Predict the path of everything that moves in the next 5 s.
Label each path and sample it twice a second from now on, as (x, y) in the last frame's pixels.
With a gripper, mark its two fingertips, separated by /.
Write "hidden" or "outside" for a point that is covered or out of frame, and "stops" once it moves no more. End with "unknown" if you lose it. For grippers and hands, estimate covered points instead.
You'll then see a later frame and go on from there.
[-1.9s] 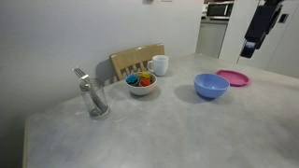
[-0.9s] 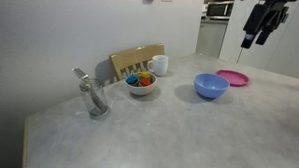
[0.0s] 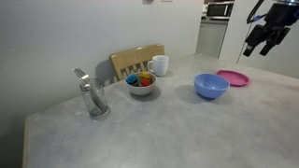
pink plastic lid: (233, 78) (233, 78) (233, 78) (233, 78) (233, 78) (233, 78) (230, 76) (234, 69) (242, 57) (241, 47) (233, 45)
gripper: (262, 54)/(247, 55) (257, 49)/(241, 50) (241, 53)/(226, 52) (230, 68)/(217, 68) (226, 74)/(212, 75) (220, 75)/(211, 76) (216, 76)/(214, 76) (219, 71)/(218, 71) (232, 58)/(230, 59) (229, 47)/(227, 48) (218, 44)/(216, 45)

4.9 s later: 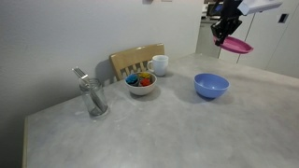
pink plastic lid: (234, 45) (231, 49) (220, 67) (214, 73) (213, 73) (213, 73) (213, 73) (213, 73) (213, 73) (214, 74) (216, 74)
gripper: (219, 44)/(217, 45) (214, 47)/(212, 48) (212, 52)/(210, 53) (199, 62)/(197, 63) (193, 63)/(190, 65) (193, 62)/(187, 65) (200, 64)/(185, 69) (203, 74)/(186, 79) (206, 74)/(190, 78) (203, 77)/(194, 79) (199, 77)/(197, 77)

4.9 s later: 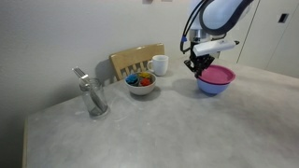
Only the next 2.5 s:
gripper: (199, 77)/(197, 77) (199, 77)/(197, 77) (200, 77)/(198, 78) (202, 78)/(200, 78) (206, 75)/(195, 77) (212, 58)/(192, 62)

